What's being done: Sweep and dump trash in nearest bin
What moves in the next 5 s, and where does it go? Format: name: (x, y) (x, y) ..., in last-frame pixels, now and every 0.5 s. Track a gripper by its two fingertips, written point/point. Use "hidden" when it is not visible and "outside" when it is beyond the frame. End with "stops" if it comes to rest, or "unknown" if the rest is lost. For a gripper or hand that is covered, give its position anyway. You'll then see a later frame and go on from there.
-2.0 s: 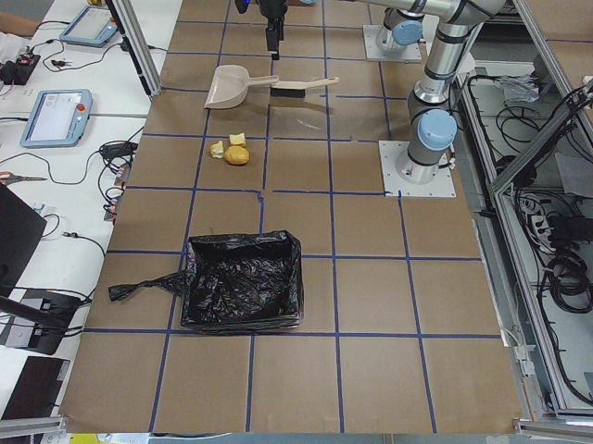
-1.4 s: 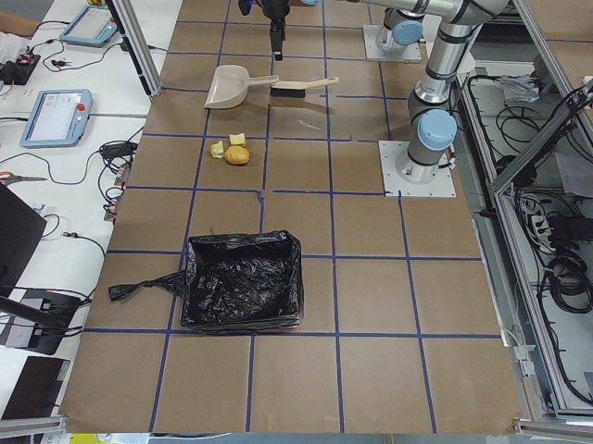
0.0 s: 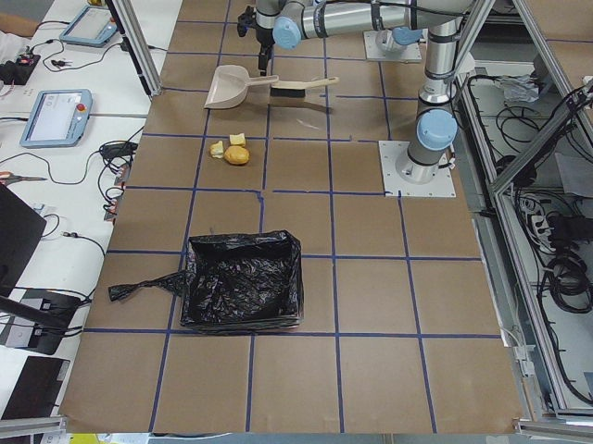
beige dustpan: (233, 86) (233, 86) (233, 86) (233, 86) (233, 86) (226, 82) (217, 78) (208, 73) (205, 81) (205, 96) (208, 113)
robot's left gripper: (264, 76)/(268, 61) (259, 80)/(264, 64) (262, 85)/(268, 70) (266, 92)/(272, 77) (268, 90)/(272, 77) (268, 90)/(272, 79) (266, 85)/(268, 80) (250, 78)/(252, 72) (235, 82)/(239, 76) (235, 98)/(240, 92) (246, 122)/(252, 115)
robot's right gripper: (292, 2)/outside (301, 10)/outside (314, 23)/(315, 14) (326, 41)/(327, 29) (328, 58)/(328, 46) (328, 76)/(327, 64) (324, 93)/(322, 80) (322, 92)/(321, 81) (322, 92)/(320, 84) (321, 90)/(320, 86) (312, 84)/(311, 81)

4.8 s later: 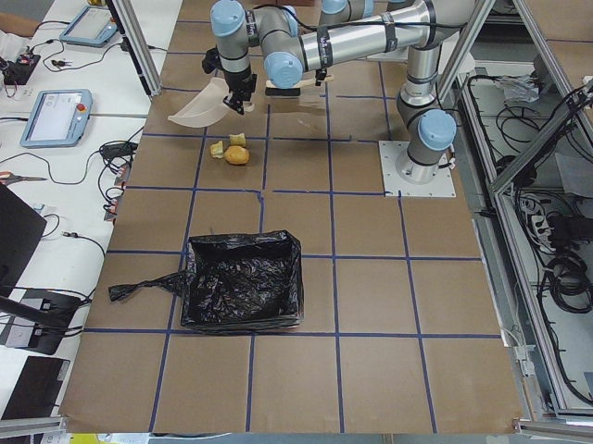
beige dustpan: (206, 105) (213, 125) (220, 145) (227, 165) (235, 177) (240, 184) (235, 176) stops
hand brush with black bristles: (294, 86) (290, 90) (286, 95) (282, 99) (279, 116) (274, 130) (266, 130) (259, 131) (254, 137) (249, 144) (256, 143)
yellow-orange bread chunk: (217, 150) (217, 150) (217, 150) (217, 150) hidden hidden hidden hidden hidden (201, 163) (201, 160)
robot's left gripper: (241, 112)/(246, 106) (254, 138)/(261, 131) (260, 168)/(268, 162) (245, 193)/(255, 190) (244, 209)/(255, 207) (233, 214)/(244, 212) (231, 205)/(241, 203) stops
robot's right gripper: (317, 88)/(317, 85) (303, 79)/(304, 75) (292, 90)/(295, 86) (289, 112)/(293, 108) (287, 135)/(291, 131) (282, 143)/(286, 139) (277, 146)/(281, 142) (272, 147)/(275, 143) (267, 150)/(270, 146) (265, 154)/(266, 150) (275, 160)/(274, 156)

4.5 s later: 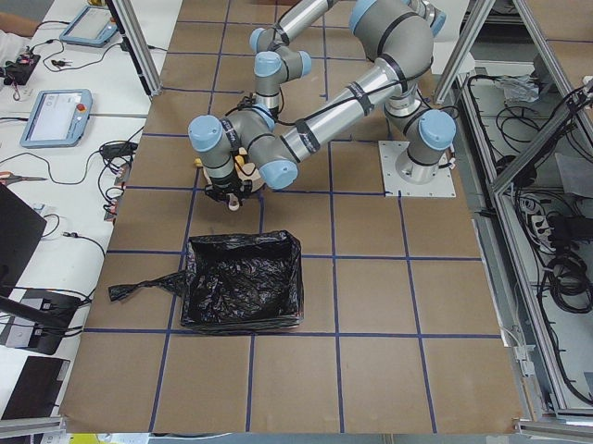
beige dustpan: (233, 174) (233, 173) (232, 172) (232, 170) (229, 169) (226, 169) (222, 170) (218, 171) stops
hand brush with black bristles: (248, 144) (257, 143) (266, 142) (274, 141) (271, 134) (255, 131) (236, 130) (217, 129) (226, 133) (237, 138) (242, 122)
orange-brown potato-like lump: (235, 162) (239, 164) (242, 166) (246, 168) (244, 166) (240, 166) (236, 167) (233, 168) (233, 168) (233, 168) hidden
robot's left gripper: (231, 206)/(241, 204) (231, 205)/(241, 204) (231, 203)/(241, 202) (230, 200)/(240, 199) (228, 199)/(238, 198) (225, 200)/(235, 199) (220, 205)/(230, 203) stops
robot's right gripper: (266, 154)/(266, 150) (276, 160)/(275, 156) (288, 164)/(287, 160) (291, 154)/(290, 149) (290, 141)/(289, 137) (279, 125)/(278, 120) (252, 117)/(251, 112) (241, 126)/(240, 121) (251, 137)/(248, 133) (260, 140)/(256, 137) (254, 133)/(251, 129)

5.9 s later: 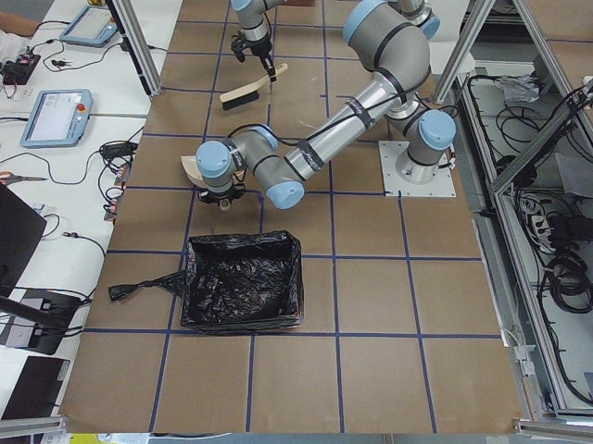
beige dustpan: (212, 170) (209, 169) (217, 187) (232, 218) (248, 250) (260, 277) (255, 284) (250, 291) (250, 299) (254, 307) (255, 290)
hand brush with black bristles: (249, 90) (277, 74) (292, 73) (297, 81) (301, 88) stops
orange-brown potato-like lump: hidden hidden hidden hidden (276, 232) (287, 256) (275, 257) (264, 258) (267, 262) (280, 269) hidden
pale yellow sponge piece: hidden (207, 173) (216, 192) (233, 225) (250, 259) (265, 286) (259, 279) (252, 271) (251, 269) (252, 269) hidden
yellow-orange bread chunk: hidden (210, 159) (219, 176) (234, 206) (250, 236) (261, 263) (247, 264) (234, 264) stops
robot's left gripper: (220, 204)/(230, 202) (225, 205)/(235, 202) (235, 211)/(246, 208) (258, 246)/(269, 240) (295, 292)/(306, 284) (311, 319)/(322, 310) (291, 315)/(303, 307) (288, 324)/(300, 317) (286, 329)/(299, 323) (290, 334)/(306, 329) (273, 304)/(291, 301)
robot's right gripper: (274, 82)/(272, 78) (306, 67)/(306, 63) (324, 68)/(324, 64) (324, 83)/(324, 79) (324, 89)/(324, 85) (325, 91)/(325, 87) (324, 91)/(324, 87) (325, 94)/(324, 87) (319, 93)/(319, 79) (298, 67)/(298, 53) (277, 24)/(276, 12)

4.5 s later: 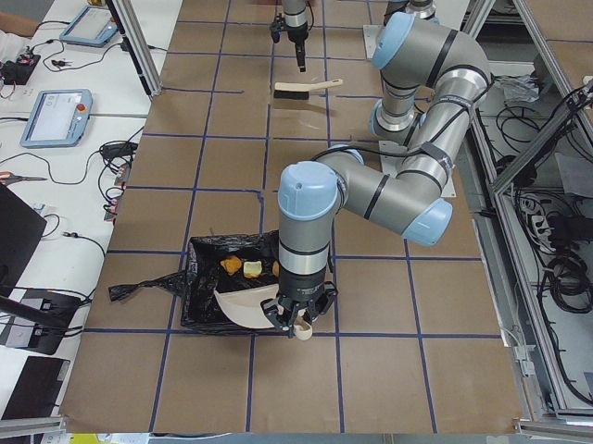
beige dustpan: (254, 308) (255, 288) (239, 233) (220, 171) (210, 136) (205, 118) (200, 100) (199, 94) (201, 88) (206, 83) (214, 84)
robot's left gripper: (290, 333)/(306, 328) (271, 302)/(289, 299) (229, 237)/(245, 237) (210, 185)/(224, 187) (217, 157)/(229, 157) (222, 136)/(232, 135) (225, 114)/(234, 111) (231, 105)/(238, 100) (236, 93)/(239, 87) (243, 86)/(245, 80) (253, 86)/(254, 80)
robot's right gripper: (297, 65)/(297, 51) (277, 22)/(276, 10) outside outside stops

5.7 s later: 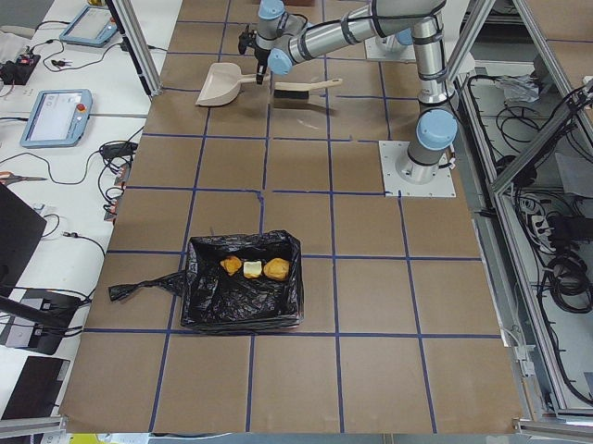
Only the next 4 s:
robot's left gripper: (260, 85)/(261, 79) (265, 83)/(266, 77) (267, 86)/(269, 78) (255, 92)/(260, 76) (258, 95)/(262, 77) (271, 67)/(275, 48) (281, 63)/(284, 44) stops

